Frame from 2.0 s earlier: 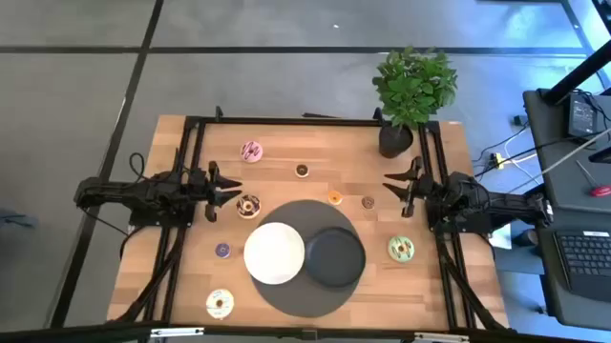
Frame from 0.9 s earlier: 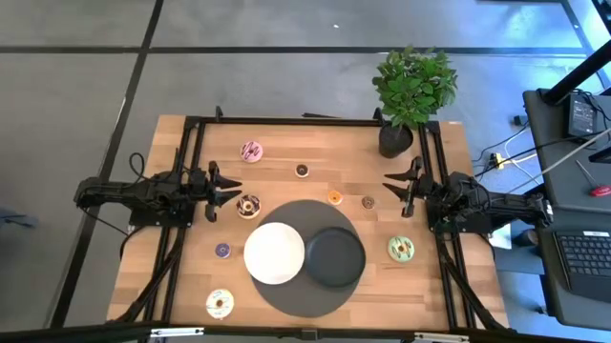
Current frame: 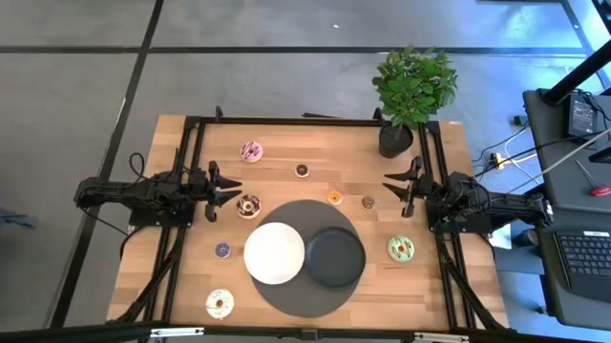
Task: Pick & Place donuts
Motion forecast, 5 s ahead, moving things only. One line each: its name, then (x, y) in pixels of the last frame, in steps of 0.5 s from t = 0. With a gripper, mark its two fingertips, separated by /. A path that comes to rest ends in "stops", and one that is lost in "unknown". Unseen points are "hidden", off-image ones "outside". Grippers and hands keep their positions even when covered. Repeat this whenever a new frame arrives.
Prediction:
robot's right gripper: (383, 184)/(384, 176) (383, 183)/(384, 176) (383, 184)/(384, 176) (383, 184)/(384, 176) (383, 184)/(384, 176) (383, 184)/(384, 176) (384, 182)/(384, 177) (384, 180)/(385, 174) (384, 178)/(387, 167) (384, 179)/(387, 168) (371, 193)/(376, 184)

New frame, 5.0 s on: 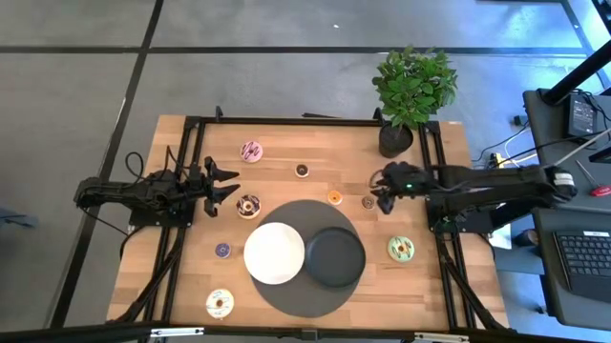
small brown donut: (368, 202) (368, 202) hidden hidden hidden hidden hidden hidden (337, 240) (337, 244) (336, 248)
robot's right gripper: (371, 193)/(376, 184) (371, 201)/(378, 193) (370, 200)/(377, 194) (371, 202)/(375, 198) (372, 203)/(375, 200) (373, 202)/(374, 201) (374, 196)/(374, 196) (349, 212)/(349, 212) (339, 237)/(339, 237) (336, 243)/(336, 243) (337, 246)/(338, 240)

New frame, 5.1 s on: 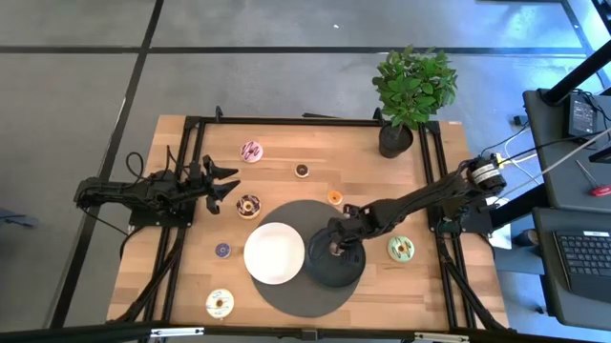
small orange donut: (335, 197) hidden hidden hidden hidden (338, 260) (337, 262) stops
robot's right gripper: (339, 243)/(340, 236) (338, 208)/(340, 201) (336, 197)/(340, 191) (338, 195)/(338, 194) (339, 203)/(339, 203) (343, 249)/(343, 249) (338, 263)/(338, 263) (340, 261)/(340, 260) (340, 261)/(340, 260) (340, 262)/(341, 257) (347, 229)/(347, 226)

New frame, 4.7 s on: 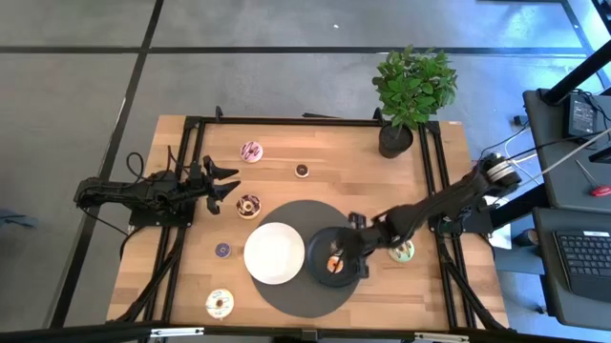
large chocolate sprinkled donut: (248, 206) (248, 206) (248, 206) (248, 206) (248, 206) (252, 204) (266, 224) (273, 237) stops
robot's left gripper: (239, 172)/(241, 182) (240, 177)/(241, 187) (242, 190)/(245, 199) (244, 192)/(248, 201) (242, 196)/(246, 205) (245, 198)/(246, 200) (264, 216)/(264, 217) (272, 233)/(272, 234) (271, 232)/(272, 235) (271, 230)/(271, 236) (268, 224)/(269, 232)
robot's right gripper: (342, 253)/(342, 249) (347, 210)/(348, 206) (342, 186)/(344, 182) stops

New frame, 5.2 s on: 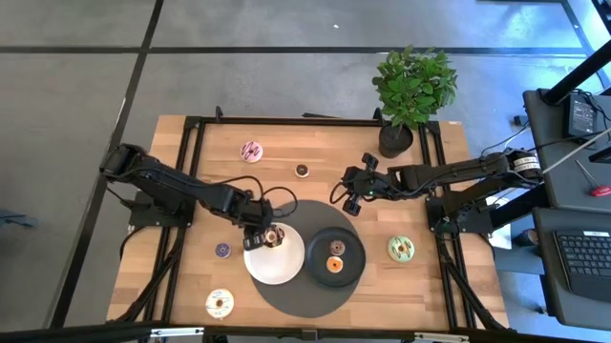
large white donut: (220, 303) (220, 303) (220, 303) (220, 303) (220, 303) (220, 303) (221, 303) (240, 291) (268, 269) (274, 265) (275, 267)
robot's left gripper: (258, 222)/(260, 230) (237, 246)/(239, 255) (235, 271)/(235, 286) (230, 282)/(228, 297) (226, 291)/(223, 306) (225, 292)/(222, 306) (224, 296)/(223, 300) (248, 277)/(248, 278) (273, 255)/(273, 255) (277, 256)/(277, 256) (277, 258)/(276, 259)

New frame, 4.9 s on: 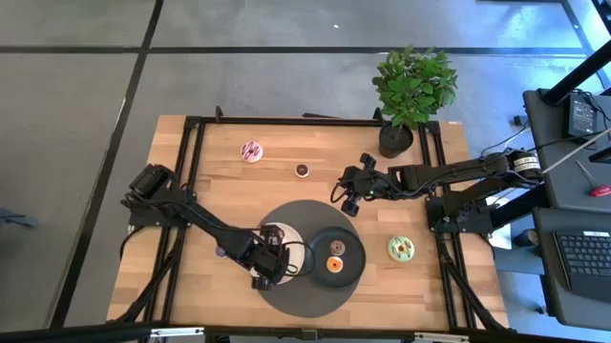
small purple donut: (222, 250) (222, 250) hidden hidden hidden hidden hidden hidden hidden (264, 203) (271, 191)
robot's left gripper: (277, 258)/(277, 259) (277, 257)/(276, 260) (277, 256)/(276, 262) (267, 243)/(267, 251) (236, 224)/(240, 231) (222, 236)/(226, 242) (219, 242)/(224, 247) (216, 245)/(221, 250) (219, 249)/(220, 250) (253, 219)/(253, 220) (269, 182)/(269, 183)
robot's right gripper: (337, 184)/(339, 181) (338, 184)/(339, 181) (338, 184)/(339, 181) (339, 184)/(340, 181) (339, 186)/(341, 183) (339, 186)/(341, 183) (339, 186)/(341, 183) (339, 186)/(341, 183) (339, 186)/(341, 183) (324, 184)/(325, 180) (297, 189)/(299, 177)

